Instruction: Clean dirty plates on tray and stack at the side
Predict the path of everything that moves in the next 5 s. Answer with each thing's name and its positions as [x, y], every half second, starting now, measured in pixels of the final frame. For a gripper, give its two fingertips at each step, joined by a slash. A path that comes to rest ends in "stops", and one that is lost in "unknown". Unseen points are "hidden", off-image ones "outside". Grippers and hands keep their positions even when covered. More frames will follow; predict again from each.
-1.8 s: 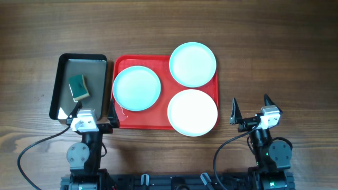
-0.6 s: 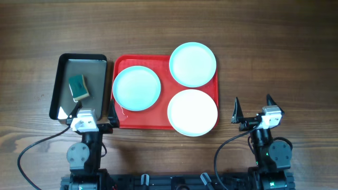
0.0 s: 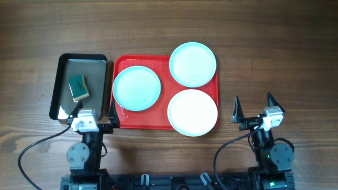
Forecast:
robot's left gripper: [83, 101]/[111, 100] [83, 100]/[112, 100] [70, 82]/[103, 80] [72, 63]/[104, 58] [82, 54]/[111, 49] [48, 72]/[72, 53] [50, 75]/[72, 57] [54, 79]/[76, 61] [57, 79]/[78, 62] [61, 79]/[79, 65] [71, 85]/[84, 77]
robot's right gripper: [237, 96]/[267, 93] [237, 96]/[267, 91] [236, 75]/[269, 65] [219, 47]/[246, 38] [207, 37]/[227, 36] [164, 58]/[178, 55] [159, 76]/[168, 74] [157, 80]/[164, 80] [159, 81]/[162, 82] [157, 84]/[158, 84] [157, 83]/[157, 83]

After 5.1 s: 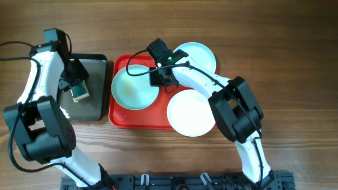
green and yellow sponge: [79, 88] [79, 89] [79, 90] [80, 90] [83, 90] [87, 87] [112, 85] [124, 87] [131, 86] [134, 90] [134, 92]
robot's left gripper: [72, 87]/[85, 80] [74, 88]/[81, 84] [76, 89]/[82, 86] [80, 87]/[80, 87] [83, 82]/[83, 82] [82, 82]/[82, 82] [120, 74]/[120, 74] [123, 85]/[123, 85] [141, 81]/[142, 81] [117, 84]/[117, 84] [144, 92]/[144, 92]

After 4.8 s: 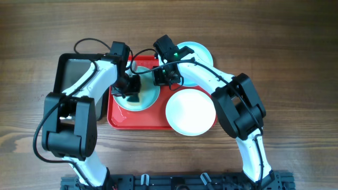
green and yellow sponge: [134, 97] [134, 84] [136, 82] [139, 85] [140, 85] [130, 92] [133, 89] [145, 79] [144, 83] [143, 85] [135, 87]
robot's left gripper: [136, 94]/[136, 94] [142, 74]/[142, 74] [125, 93]/[125, 93] [135, 88]/[135, 88] [147, 82]/[147, 82] [118, 88]/[118, 88] [146, 87]/[146, 87] [138, 73]/[138, 73] [125, 91]/[125, 91] [146, 81]/[146, 81] [120, 85]/[120, 85]

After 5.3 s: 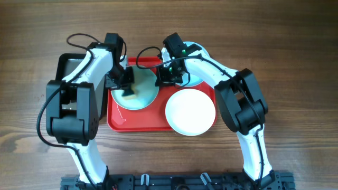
green and yellow sponge: [128, 90] [148, 78] [140, 86] [136, 89] [135, 85] [127, 80] [117, 74] [110, 71] stops
mint green plate: [135, 88] [135, 82] [134, 88] [134, 89] [134, 86] [142, 79] [151, 71] [156, 67] [154, 67] [155, 67] [151, 81]
robot's left gripper: [131, 89]/[131, 89] [147, 78]/[147, 78] [126, 85]/[126, 85] [145, 87]/[145, 87] [137, 79]/[137, 79] [112, 65]/[112, 65] [107, 65]/[107, 65] stops
robot's right gripper: [157, 85]/[157, 85] [157, 83]/[157, 83] [154, 86]/[154, 86] [156, 86]/[156, 86] [157, 84]/[157, 84] [159, 86]/[159, 86] [177, 65]/[177, 65] [176, 65]/[176, 65] [170, 63]/[170, 63] [171, 64]/[172, 63] [165, 72]/[166, 72]

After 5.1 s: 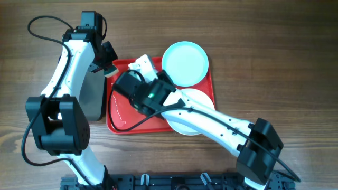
mint green plate: [149, 84] [180, 63] [243, 61] [246, 77] stops
white plate: [190, 112] [190, 112] [190, 112] [190, 112] [190, 112] [190, 112] [190, 108] [178, 111] [163, 108] [147, 104] [138, 103]
robot's right gripper: [161, 78]/[161, 78] [210, 49]/[210, 49] [265, 75]/[266, 75] [264, 93]/[267, 95] [226, 81]/[235, 83] [210, 107]/[216, 107] [213, 109]/[213, 109] [204, 110]/[204, 110] [180, 93]/[180, 93] [165, 94]/[165, 94] [160, 94]/[163, 94]

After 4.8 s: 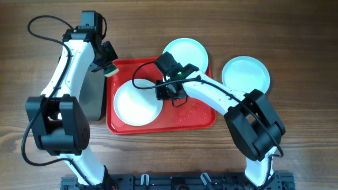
green and yellow sponge: [110, 70] [111, 71] [114, 76] [122, 89] [139, 98] [133, 93] [131, 96] [138, 101] [127, 87] [126, 87] [136, 80]
white plate: [138, 102] [138, 104] [138, 101] [136, 94] [136, 94] [135, 91] [134, 93] [134, 95] [134, 89] [133, 90] [136, 87]
robot's left gripper: [107, 63]/[107, 63] [108, 64]/[108, 64] [109, 65]/[109, 65] [123, 86]/[123, 86] [148, 91]/[148, 91] [122, 91]/[122, 91] [145, 82]/[145, 82] [135, 103]/[135, 103] [131, 78]/[131, 78] [131, 95]/[131, 95] [138, 77]/[138, 77]
robot's right gripper: [158, 95]/[165, 95] [161, 100]/[162, 100] [159, 97]/[159, 97] [159, 92]/[159, 92] [160, 92]/[160, 92] [156, 93]/[157, 93] [159, 91]/[159, 91] [156, 94]/[156, 94] [158, 91]/[159, 91] [156, 94]/[156, 94] [159, 91]/[159, 91]

